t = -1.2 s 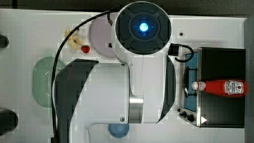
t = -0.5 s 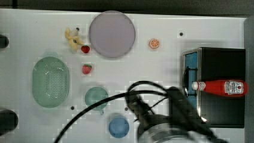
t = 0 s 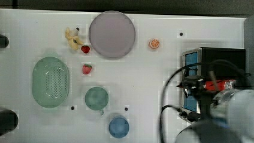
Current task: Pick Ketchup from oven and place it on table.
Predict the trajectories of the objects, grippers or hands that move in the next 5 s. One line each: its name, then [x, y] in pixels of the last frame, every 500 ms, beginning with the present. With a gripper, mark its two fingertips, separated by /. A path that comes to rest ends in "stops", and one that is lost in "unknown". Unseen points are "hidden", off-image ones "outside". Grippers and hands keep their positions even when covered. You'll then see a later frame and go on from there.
red ketchup bottle: [222, 88] [222, 88] [222, 88] [223, 89] [225, 87] [228, 83] [229, 77] [219, 66] hidden hidden hidden
gripper: [198, 115]/[189, 87] [220, 109]/[217, 85] [233, 101]/[233, 79] [223, 101]/[224, 82] [223, 100]/[225, 82] [228, 97]/[229, 82] [233, 87]/[230, 70] [205, 61]/[196, 41] [135, 62]/[121, 48] [124, 86]/[115, 76] [133, 94]/[127, 84]

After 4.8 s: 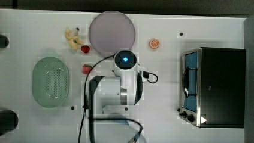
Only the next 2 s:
gripper: [130, 87]/[122, 77] [137, 95]/[128, 83] [137, 75]/[127, 60] [140, 77]/[124, 55] [144, 96]/[124, 67]

